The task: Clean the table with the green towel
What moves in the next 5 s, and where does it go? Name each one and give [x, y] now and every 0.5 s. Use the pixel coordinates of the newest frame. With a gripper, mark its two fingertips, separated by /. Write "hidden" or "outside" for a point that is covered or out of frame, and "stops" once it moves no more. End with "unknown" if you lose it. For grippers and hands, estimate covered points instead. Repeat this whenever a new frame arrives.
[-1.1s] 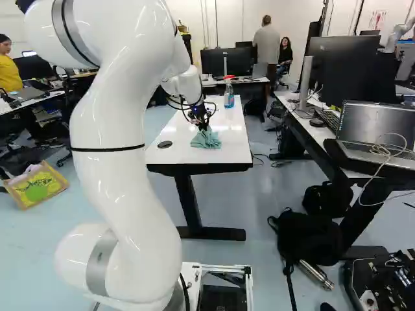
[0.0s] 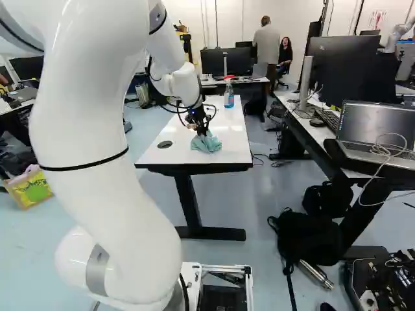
green towel: [206, 142] [206, 142] [206, 141] [202, 141] [194, 141] [186, 142] [176, 142] [170, 143] stops
black robot gripper: [202, 136]/[206, 135] [202, 136]/[206, 135] [202, 135]/[205, 134] [194, 134]/[197, 133] [185, 133]/[188, 132] [176, 134]/[179, 132] [166, 135]/[170, 133] [157, 136]/[165, 134] [149, 137]/[167, 134] [145, 135]/[172, 131] [149, 131]/[179, 128]

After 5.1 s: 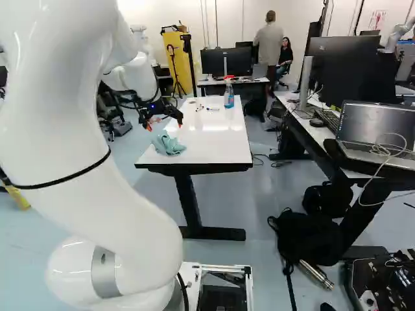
black robot gripper: [150, 130]/[180, 127] [159, 131]/[188, 128] [167, 131]/[197, 130] [175, 132]/[205, 131] [175, 134]/[205, 132] [175, 136]/[205, 134] [176, 137]/[206, 136] [178, 138]/[207, 139] [179, 142]/[207, 142] [179, 146]/[207, 145] [179, 149]/[207, 147]

